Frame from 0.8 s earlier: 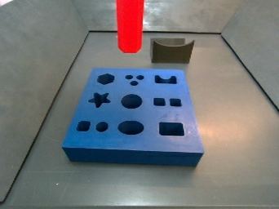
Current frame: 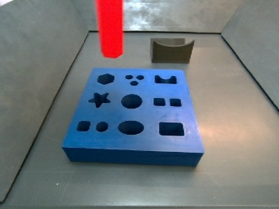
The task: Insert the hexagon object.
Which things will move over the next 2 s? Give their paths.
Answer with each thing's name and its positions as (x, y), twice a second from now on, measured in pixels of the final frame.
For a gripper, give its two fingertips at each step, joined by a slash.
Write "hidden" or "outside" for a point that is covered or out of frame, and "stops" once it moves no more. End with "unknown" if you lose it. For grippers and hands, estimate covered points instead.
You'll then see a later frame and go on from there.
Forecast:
red hexagonal peg: (110, 19) (94, 32) (95, 40) (98, 45) (102, 61)
robot gripper: outside (74, 7)/(102, 11) (79, 21)/(102, 26) (83, 27)/(105, 32) (89, 45)/(109, 51)

